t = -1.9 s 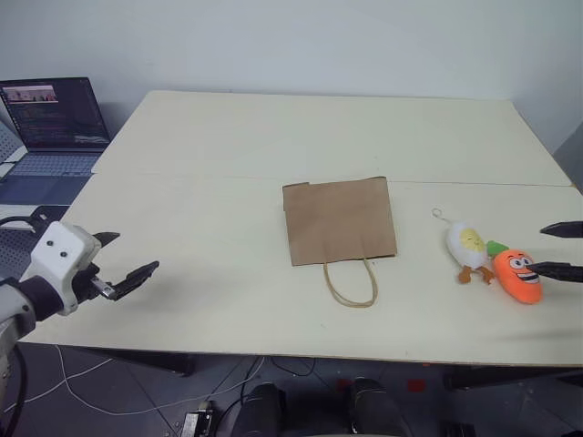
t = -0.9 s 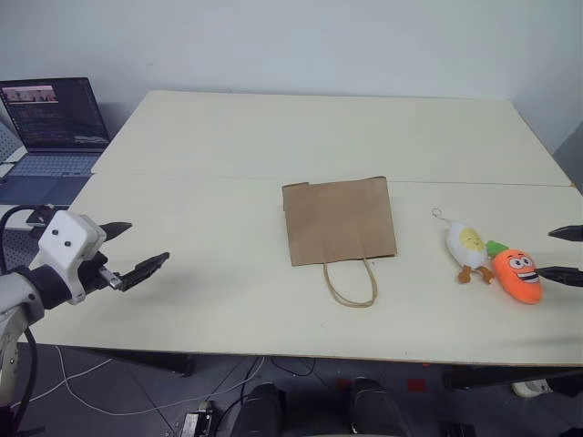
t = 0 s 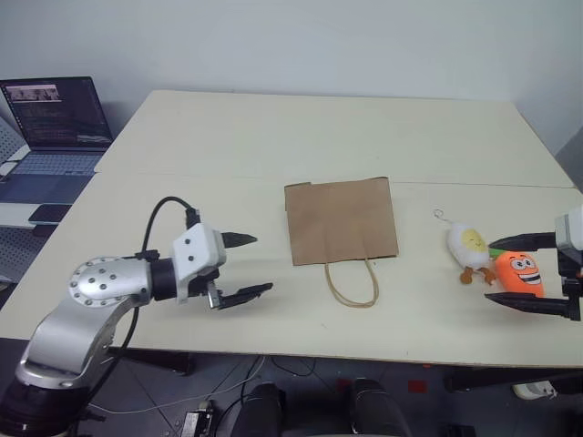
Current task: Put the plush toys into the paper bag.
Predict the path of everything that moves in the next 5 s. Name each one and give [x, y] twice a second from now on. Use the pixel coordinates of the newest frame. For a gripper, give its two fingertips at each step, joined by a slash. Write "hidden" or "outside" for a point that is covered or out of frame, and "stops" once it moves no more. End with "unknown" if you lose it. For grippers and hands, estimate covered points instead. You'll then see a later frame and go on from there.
brown paper bag: [342, 222] [342, 222] [342, 222] [342, 222] [345, 216] [345, 210] [345, 208] [344, 206] [342, 196] [343, 191] [350, 192]
left gripper: [258, 239]/[273, 285] [325, 252]/[333, 298] [361, 262]/[362, 308] [368, 279]/[368, 300] [371, 246]/[373, 253] [375, 222]/[377, 228] [377, 210]/[378, 215] [373, 186]/[374, 190] [368, 117]/[370, 122] [370, 91]/[372, 96] [382, 119]/[384, 124]
right gripper: [488, 246]/[484, 295] [472, 269]/[464, 321] [464, 280]/[453, 332] [462, 281]/[450, 333] [443, 259]/[420, 300] [386, 249]/[370, 265] [359, 235]/[352, 239] [351, 227]/[345, 231] [348, 229]/[341, 233] [364, 224]/[353, 231] [403, 206]/[383, 222]

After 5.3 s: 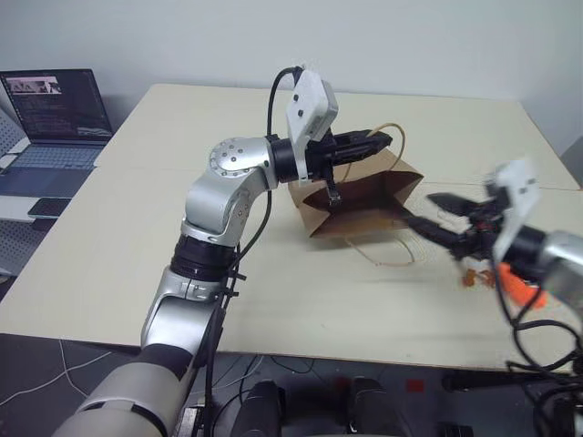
brown paper bag: [353, 193] [360, 206] [361, 206] [361, 203] [362, 200] [358, 206] [356, 211] stops
white egg plush toy: [468, 249] [467, 250] [466, 248] [454, 242] [423, 235] [385, 230] [363, 222] stops
left gripper: [390, 137]/[392, 141] [402, 152]/[404, 156] [401, 155]/[403, 160] [397, 158]/[399, 162] [394, 162]/[395, 167] [401, 165]/[403, 170] [406, 171]/[408, 175] [408, 173]/[410, 177] [412, 172]/[414, 177] [415, 172]/[416, 177] [404, 169]/[406, 174]
right gripper: [426, 196]/[401, 217] [481, 217]/[454, 233] [477, 237]/[459, 245] [459, 233]/[448, 237] [428, 222]/[417, 229] [385, 219]/[376, 224] [360, 210]/[352, 216] [392, 211]/[375, 226] [504, 224]/[473, 245] [527, 280]/[516, 278] [526, 280]/[519, 280]

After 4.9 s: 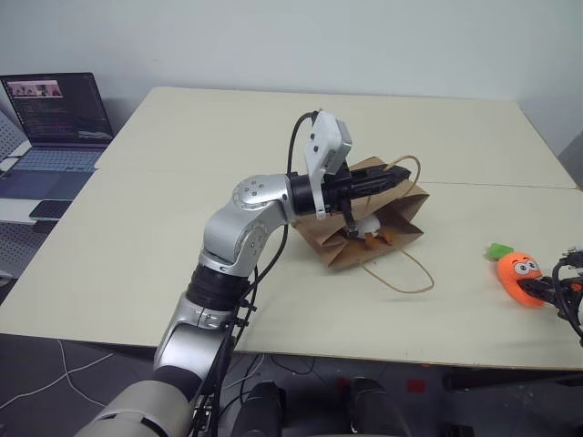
brown paper bag: [359, 213] [358, 212] [358, 211] [358, 212] [358, 212] [359, 213] [358, 213] [356, 212] [355, 203] [356, 190] [364, 190]
white egg plush toy: [365, 223] [365, 222] [364, 221] [362, 222] [357, 222] [358, 223] [357, 223] [354, 222] [353, 214] [352, 203] hidden
orange carrot plush toy: [518, 275] [479, 256] [432, 234] [397, 222] [380, 216] [384, 217] [384, 216] [382, 215] [382, 205] [383, 189] hidden
left gripper: [408, 170]/[410, 175] [401, 166]/[403, 171] [399, 163]/[401, 167] [406, 164]/[407, 168] [410, 174]/[412, 178] [406, 169]/[408, 173] [401, 162]/[402, 166] [399, 160]/[401, 164] [391, 145]/[393, 150] [378, 123]/[382, 128] [374, 118]/[381, 126]
right gripper: [524, 282]/[516, 282] [488, 259]/[481, 263] [442, 234]/[436, 242] [404, 222]/[397, 227] [377, 210]/[370, 216] [415, 209]/[394, 221] [446, 237]/[426, 246] [423, 271]/[418, 272] [415, 239]/[411, 240] [424, 189]/[420, 191] [424, 160]/[419, 162]

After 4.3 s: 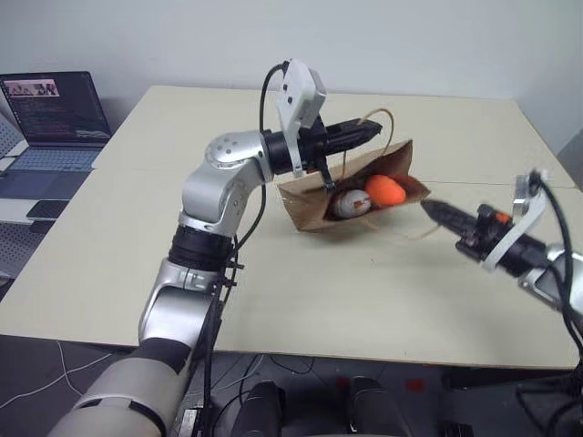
brown paper bag: [353, 190] [361, 190] [368, 190] [373, 190] [375, 189] [375, 189] [375, 189] [376, 189] [379, 192] [375, 200] [377, 220]
left gripper: [380, 125]/[382, 129] [376, 120]/[381, 127] [372, 116]/[381, 124] [355, 106]/[372, 123] [320, 132]/[343, 156] [317, 163]/[343, 186] [329, 171]/[355, 196] [333, 173]/[358, 194] [344, 180]/[349, 184] [337, 181]/[341, 185] [332, 191]/[335, 195]
right gripper: [424, 201]/[420, 203] [424, 172]/[419, 174] [423, 142]/[419, 145] [421, 129]/[415, 132] [435, 153]/[415, 171] [445, 171]/[419, 203] [443, 180]/[419, 214] [453, 179]/[428, 219] [451, 178]/[426, 218] [452, 171]/[426, 214] [468, 186]/[448, 235]

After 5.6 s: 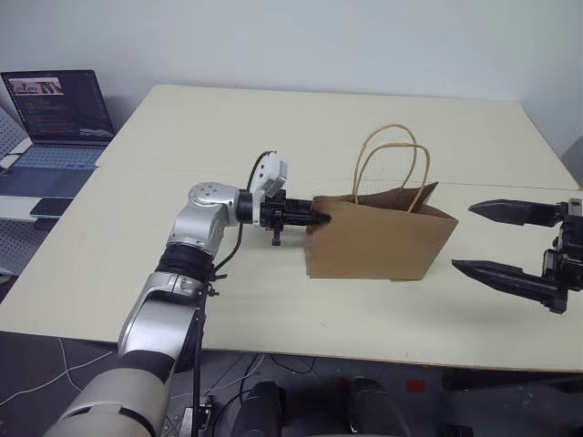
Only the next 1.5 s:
left gripper: [329, 214]/[331, 219] [296, 204]/[302, 232] [219, 202]/[232, 233] [190, 210]/[207, 241]
right gripper: [467, 208]/[451, 262] [482, 195]/[463, 243] [505, 168]/[492, 217] [512, 169]/[507, 218]

